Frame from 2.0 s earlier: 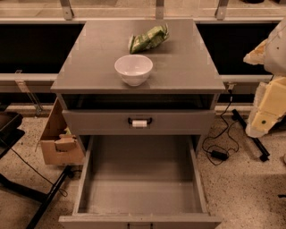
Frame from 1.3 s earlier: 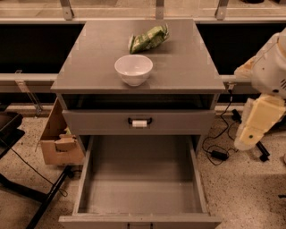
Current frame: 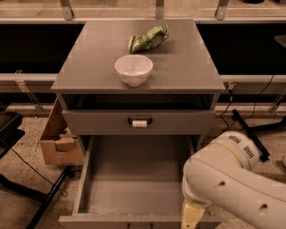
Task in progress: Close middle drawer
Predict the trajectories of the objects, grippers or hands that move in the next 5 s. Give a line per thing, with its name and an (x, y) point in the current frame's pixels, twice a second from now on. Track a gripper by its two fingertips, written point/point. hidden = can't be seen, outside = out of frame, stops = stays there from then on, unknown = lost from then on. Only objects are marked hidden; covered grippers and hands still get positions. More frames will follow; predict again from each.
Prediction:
grey drawer with black handle: (140, 186) (140, 186) (140, 186) (140, 186) (140, 186) (140, 186) (140, 186) (140, 186) (140, 181) (140, 176) (140, 173)
robot gripper: (189, 179)/(188, 227) (187, 189)/(185, 227) (184, 199)/(182, 227) (182, 206)/(180, 227) outside outside outside outside outside (172, 212)/(165, 227) (172, 206)/(166, 227)

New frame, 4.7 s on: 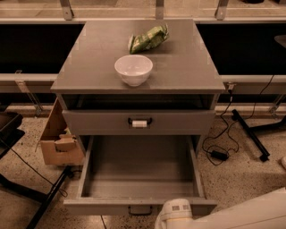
grey drawer with black handle: (140, 176) (140, 172) (140, 166) (140, 161) (140, 157) (140, 154) (140, 152) (140, 151) (140, 151) (140, 148) (140, 148)
robot gripper: (172, 212)/(165, 227) (173, 203)/(167, 227) (175, 191)/(169, 219) (178, 178)/(171, 202) (180, 165)/(172, 181) (180, 157)/(173, 175) (180, 153)/(173, 172) (180, 151)/(173, 171) (180, 151)/(173, 171) (177, 146)/(168, 179) (177, 144)/(166, 182)

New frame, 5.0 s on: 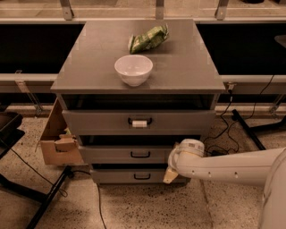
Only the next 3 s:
robot gripper: (177, 144)/(166, 182) (179, 149)/(169, 177) (187, 157)/(179, 181) (199, 156)/(192, 182) (207, 134)/(203, 163) (222, 116)/(222, 153) (248, 113)/(252, 159)

